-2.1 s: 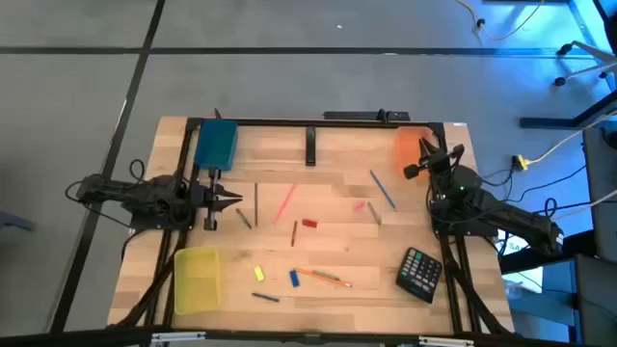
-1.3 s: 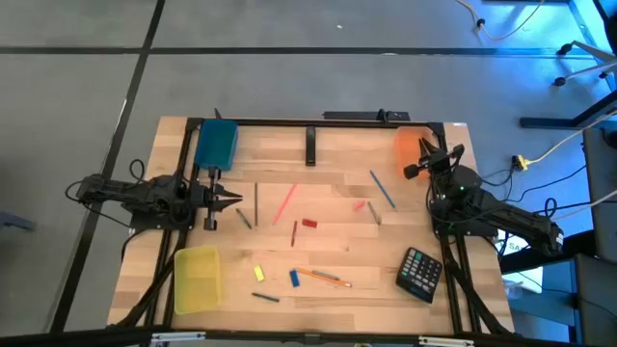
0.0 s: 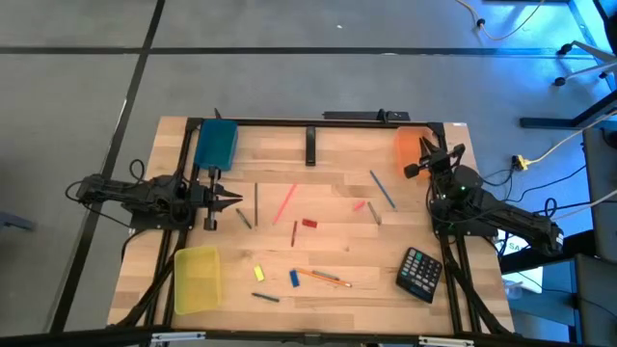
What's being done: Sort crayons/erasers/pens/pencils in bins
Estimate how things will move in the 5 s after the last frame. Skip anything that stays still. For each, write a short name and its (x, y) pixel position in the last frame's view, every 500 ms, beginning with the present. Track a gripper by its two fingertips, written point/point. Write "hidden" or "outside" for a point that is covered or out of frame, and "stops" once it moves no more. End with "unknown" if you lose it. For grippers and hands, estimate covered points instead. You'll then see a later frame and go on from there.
robot's left gripper: (242, 198)/(242, 200) (242, 190)/(242, 191) (240, 183)/(240, 185) (207, 135)/(208, 136) (213, 130)/(215, 131) (225, 131)/(227, 132) (233, 142)/(234, 143) (241, 151)/(242, 152) (247, 172)/(250, 176) (253, 184)/(259, 188) (255, 192)/(262, 195)
robot's right gripper: (421, 137)/(423, 136) (423, 136)/(425, 135) (419, 135)/(421, 134) (425, 126)/(426, 126) (410, 128)/(412, 127) (377, 133)/(386, 127) (355, 158)/(361, 149) (340, 159)/(346, 150) (316, 139)/(323, 131) (310, 150)/(316, 141) (307, 158)/(313, 148)

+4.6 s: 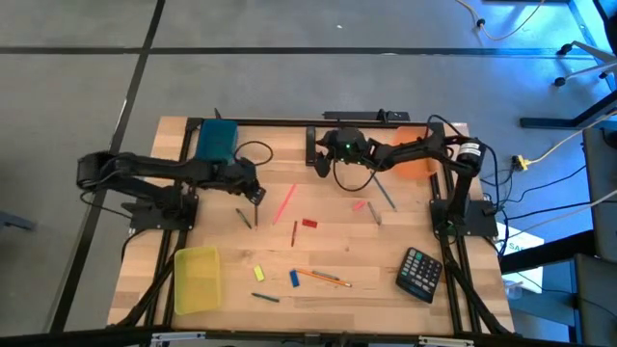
dark gray pencil: (255, 204) (251, 204) (248, 202) (254, 191) (229, 144) (218, 142) (220, 144) stops
dark green crayon: (244, 219) (240, 217) (233, 215) (211, 208) (200, 204) stops
pink pencil: (285, 203) (285, 203) (285, 203) (285, 203) (285, 203) (285, 203) (285, 203) (285, 203) (285, 203) (269, 197) (259, 191)
robot's left gripper: (253, 186)/(259, 190) (255, 192)/(261, 195) (257, 192)/(258, 193) (263, 179)/(263, 180) (240, 127)/(240, 128) (220, 136)/(222, 137) (218, 136)/(224, 139) (277, 169)/(282, 174) (288, 199)/(291, 204) (290, 204)/(294, 209) (290, 205)/(291, 207)
robot's right gripper: (308, 153)/(314, 144) (308, 158)/(314, 148) (307, 158)/(312, 150) (306, 159)/(309, 154) (306, 160)/(309, 155) (304, 176)/(306, 171) (304, 179)/(307, 174) (324, 164)/(328, 158) (338, 160)/(345, 152) (340, 164)/(347, 155) (340, 165)/(346, 156)

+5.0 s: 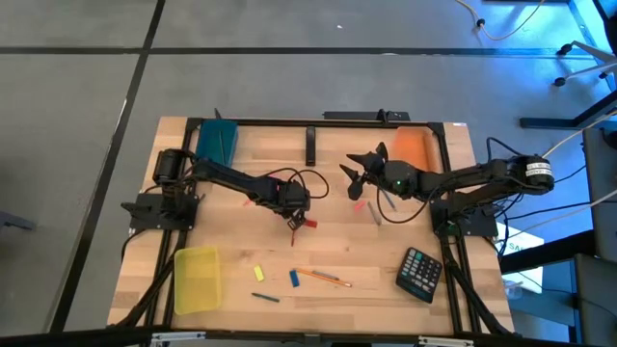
pink pencil: (259, 191) (258, 189) (257, 188) (257, 188) (256, 188) (256, 177) (246, 168) (235, 159) (223, 150) stops
robot's left gripper: (290, 205)/(291, 207) (269, 181)/(272, 184) (260, 167)/(263, 170) (266, 167)/(271, 173) (269, 174)/(273, 179) (266, 168)/(267, 169) (249, 129)/(249, 129) (222, 133)/(223, 134) (219, 131)/(225, 133) (284, 133)/(288, 137) (341, 177)/(342, 183)
robot's right gripper: (340, 165)/(346, 156) (340, 166)/(346, 156) (340, 166)/(346, 157) (340, 166)/(346, 157) (340, 167)/(346, 158) (340, 168)/(346, 158) (340, 168)/(346, 158) (340, 168)/(346, 158) (340, 166)/(347, 157) (349, 160)/(357, 152) (369, 180)/(373, 173)

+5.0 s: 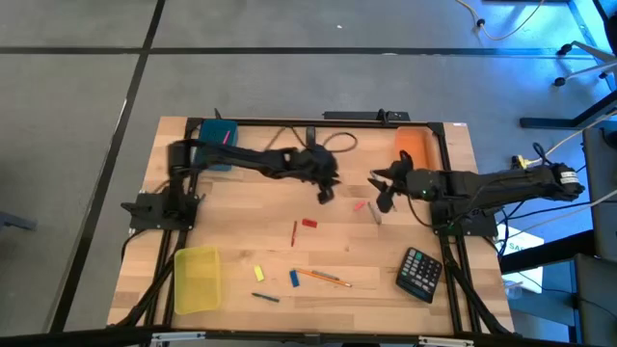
blue pencil: (383, 190) (383, 190) (383, 190) (380, 189) (374, 190) (369, 190) (367, 189) stops
robot's left gripper: (341, 177)/(342, 183) (356, 176)/(356, 182) (356, 178)/(357, 183) (353, 173)/(354, 178) (337, 165)/(339, 170) (336, 166)/(338, 172) (345, 153)/(348, 158) (330, 182)/(331, 188) (346, 174)/(346, 180) (362, 185)/(362, 190) (355, 173)/(356, 178)
robot's right gripper: (369, 180)/(373, 173) (386, 187)/(391, 182) (388, 200)/(392, 196) (378, 201)/(382, 196) (377, 199)/(378, 198) (374, 191)/(375, 190) (373, 177)/(373, 177) (373, 186)/(373, 186) (372, 196)/(372, 194) (367, 173)/(368, 171) (368, 182)/(368, 181)

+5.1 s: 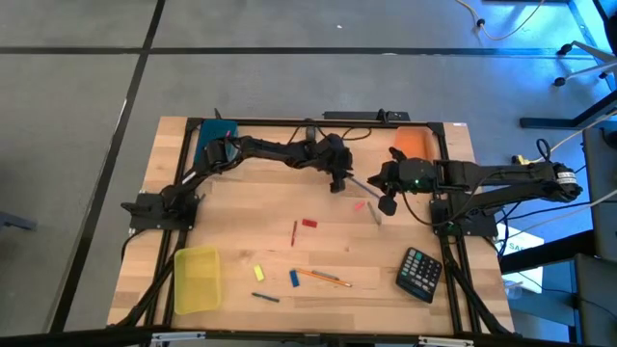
blue pencil: (364, 187) (365, 173) (370, 175) (375, 177) (377, 178) (378, 178) (381, 179) (383, 179) (378, 180) (373, 180) (366, 179)
robot's left gripper: (353, 170)/(353, 175) (348, 172)/(348, 176) (358, 165)/(359, 170) (371, 152)/(373, 156) (362, 157)/(364, 162) (368, 158)/(370, 163) (369, 159)/(370, 168) (373, 157)/(375, 166) (351, 154)/(354, 163) (342, 160)/(345, 171) (325, 176)/(327, 185)
robot's right gripper: (368, 183)/(368, 181) (367, 182)/(367, 180) (370, 179)/(371, 177) (373, 183)/(374, 181) (374, 183)/(375, 182) (380, 183)/(381, 181) (381, 177)/(384, 174) (379, 179)/(384, 173) (379, 182)/(382, 179) (378, 184)/(379, 183) (369, 196)/(370, 196)

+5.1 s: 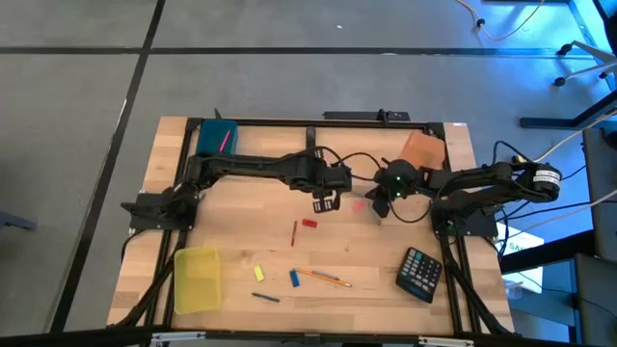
blue pencil: (364, 179) (356, 195) (356, 194) (356, 194) (356, 194) (356, 194) (356, 194) (356, 194) (353, 191) (351, 189) hidden
orange plastic bin: (419, 158) (419, 158) (420, 157) (424, 149) (426, 143) (420, 143) (414, 143) (410, 156) stops
robot's left gripper: (324, 175)/(326, 184) (331, 165)/(333, 175) (355, 179)/(356, 187) (346, 187)/(346, 195) (343, 186)/(344, 191) (343, 186)/(343, 190) (343, 187)/(344, 192) (343, 189)/(344, 194) (342, 191)/(343, 194) (339, 191)/(339, 191) (331, 173)/(331, 173)
robot's right gripper: (365, 196)/(365, 196) (359, 193)/(359, 192) (379, 171)/(381, 168) (406, 147)/(409, 145) (404, 141)/(406, 140) (404, 143)/(406, 142) (398, 147)/(400, 146) (398, 169)/(398, 169) (383, 161)/(383, 161) (390, 171)/(391, 171) (371, 161)/(372, 161)

